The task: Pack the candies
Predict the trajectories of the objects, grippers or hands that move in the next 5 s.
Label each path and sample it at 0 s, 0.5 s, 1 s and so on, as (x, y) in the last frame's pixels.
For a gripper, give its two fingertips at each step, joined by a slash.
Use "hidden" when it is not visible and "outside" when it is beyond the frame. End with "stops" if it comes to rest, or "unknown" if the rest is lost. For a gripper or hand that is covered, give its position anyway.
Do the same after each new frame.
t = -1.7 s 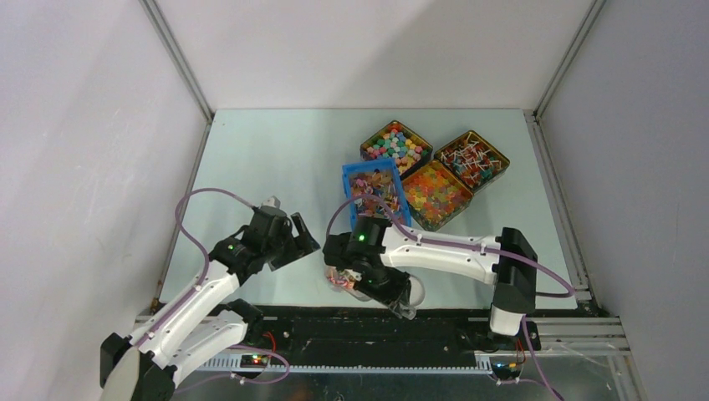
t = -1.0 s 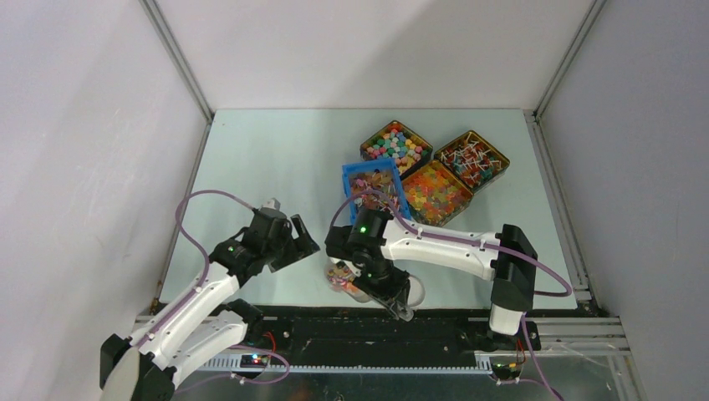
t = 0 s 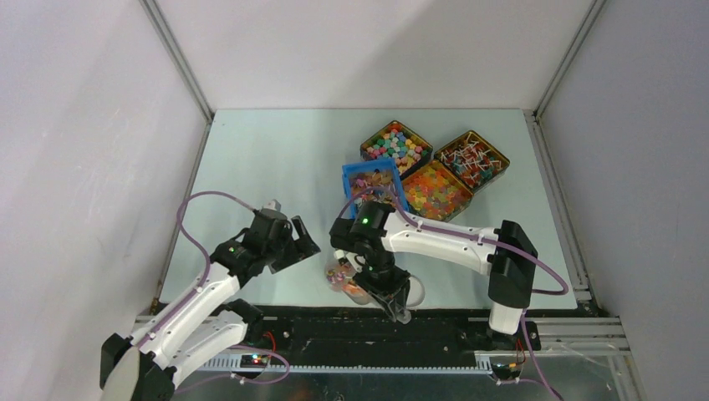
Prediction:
robot's left gripper: (293, 260)/(317, 249) (294, 261)/(318, 249) (299, 263)/(319, 253) (308, 269)/(327, 263) (318, 283)/(337, 277) (327, 286)/(340, 281) (332, 286)/(340, 283) (329, 285)/(337, 282) (329, 285)/(337, 282) (329, 285)/(337, 282) (329, 282)/(342, 276)
robot's right gripper: (396, 316)/(401, 311) (394, 316)/(400, 311) (390, 315)/(396, 310) (388, 313)/(394, 308) (387, 312)/(393, 307) stops

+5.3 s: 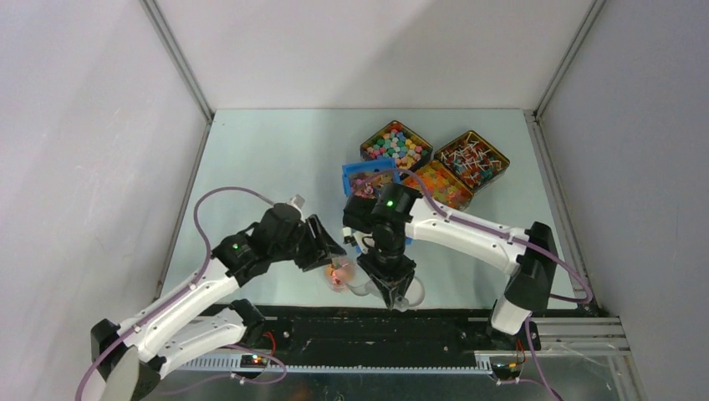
clear plastic scoop: (370, 284) (388, 248) (396, 233) (387, 222) (386, 222) (389, 228) (394, 242) (397, 256) (393, 267) (373, 286) (364, 290)
robot's left gripper: (332, 259)/(344, 252) (335, 227)/(348, 218) (333, 226)/(349, 220) (326, 239)/(342, 233) (322, 245)/(338, 238) (321, 246)/(336, 239) (320, 246)/(336, 239) (317, 243)/(333, 236) (304, 239)/(323, 230) (290, 239)/(313, 227) (288, 245)/(311, 234)
robot's right gripper: (392, 304)/(398, 300) (410, 271)/(417, 268) (411, 256)/(418, 253) (396, 244)/(403, 241) (395, 243)/(402, 240) (400, 250)/(407, 247) (415, 272)/(422, 268) (419, 282)/(425, 277) (417, 291)/(423, 285) (402, 310)/(408, 303) (391, 314)/(396, 308)

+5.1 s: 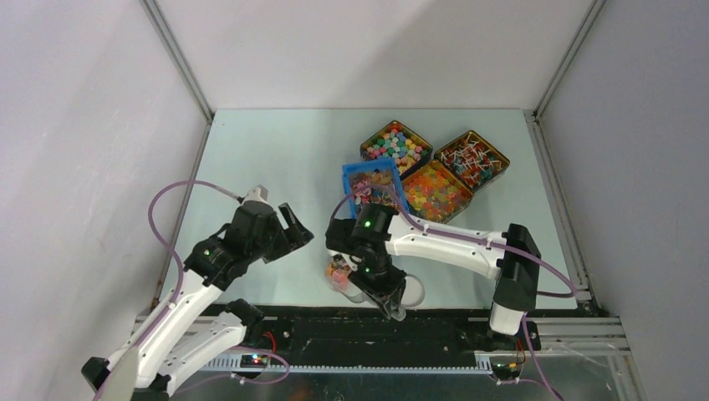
clear plastic scoop: (363, 290) (362, 289) (365, 289) (366, 289) (383, 258) (403, 234) (398, 231) (390, 219) (391, 218) (389, 215) (388, 213)
robot's right gripper: (390, 313)/(396, 308) (388, 311)/(395, 306) (387, 309)/(394, 306) (385, 305)/(392, 303) (402, 283)/(409, 279) (423, 260)/(430, 256) (413, 253)/(419, 250) (402, 241)/(409, 238) (405, 241)/(411, 238) (397, 236)/(403, 233) (399, 234)/(405, 231)

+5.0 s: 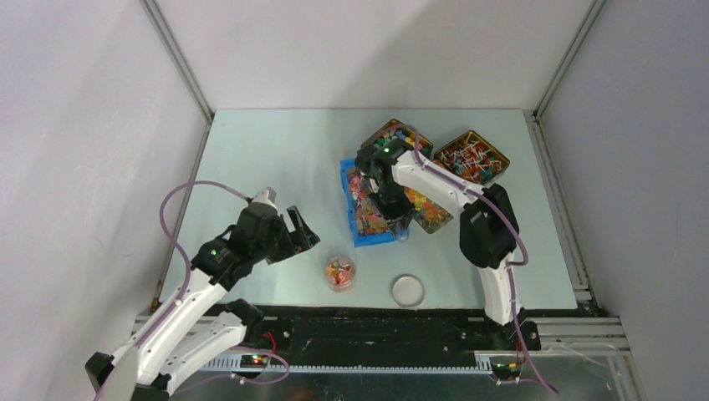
clear plastic scoop: (388, 212) (391, 223) (390, 242) (379, 261) (368, 280) (359, 289) (358, 290) (358, 289) (358, 289) (359, 290) (370, 282)
robot's right gripper: (398, 233)/(404, 230) (406, 244)/(413, 241) (417, 267)/(424, 262) (422, 290)/(428, 283) (406, 314)/(411, 308) (384, 315)/(390, 310) (380, 315)/(386, 312) (378, 312)/(384, 311) (376, 309)/(383, 309) (377, 310)/(383, 309) (386, 308)/(392, 306)

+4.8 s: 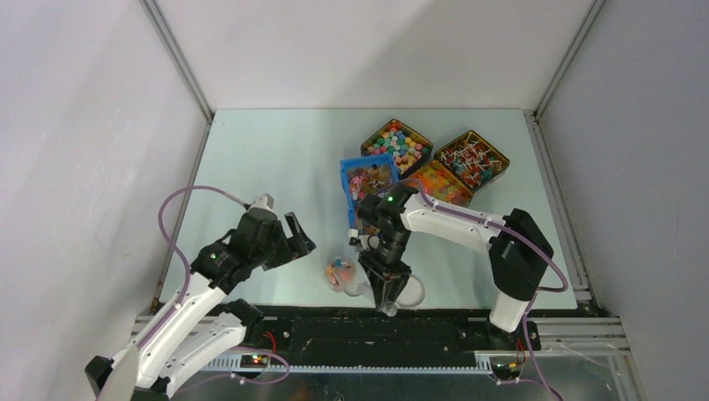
clear plastic scoop: (362, 289) (380, 273) (397, 256) (428, 240) (462, 226) (481, 220) stops
robot's left gripper: (287, 255)/(313, 245) (288, 254)/(314, 243) (289, 246)/(314, 234) (291, 244)/(315, 232) (294, 244)/(318, 232) (297, 243)/(320, 232) (300, 235)/(322, 225) (302, 228)/(323, 218) (299, 231)/(319, 220) (303, 245)/(324, 232) (303, 257)/(327, 243)
robot's right gripper: (381, 309)/(387, 308) (399, 296)/(405, 292) (419, 283)/(426, 278) (434, 279)/(441, 277) (458, 261)/(465, 263) (466, 253)/(473, 256) (469, 253)/(476, 257) (468, 248)/(475, 252) (459, 242)/(484, 255) (439, 246)/(470, 253) (425, 275)/(458, 267)

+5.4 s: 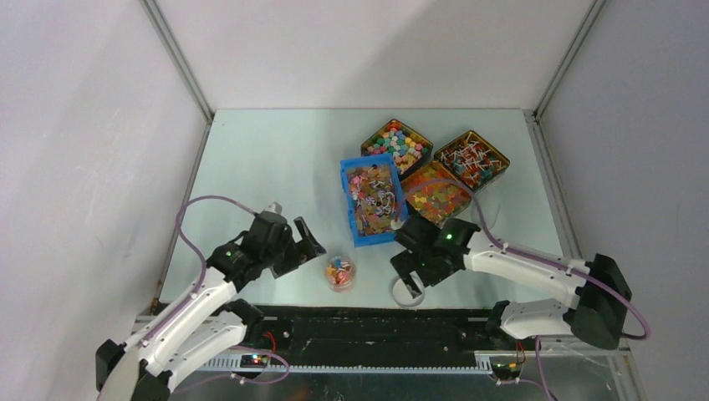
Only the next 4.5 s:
round white jar lid: (408, 290) (408, 290) (408, 290) (408, 290) (409, 288) (392, 266) (382, 250) (373, 246) stops
robot's left gripper: (297, 264)/(323, 250) (289, 265)/(317, 252) (288, 263)/(316, 250) (288, 258)/(315, 246) (282, 242)/(309, 232) (278, 217)/(304, 219) (323, 229)/(338, 249) (347, 234)/(353, 269) (349, 227)/(361, 263) (358, 227)/(370, 264)
robot's right gripper: (414, 292)/(442, 275) (393, 304)/(412, 284) (393, 313)/(401, 301) (398, 306)/(399, 304) (400, 301)/(400, 301) (383, 272)/(383, 272) (374, 251)/(374, 251) (370, 244)/(370, 244) stops

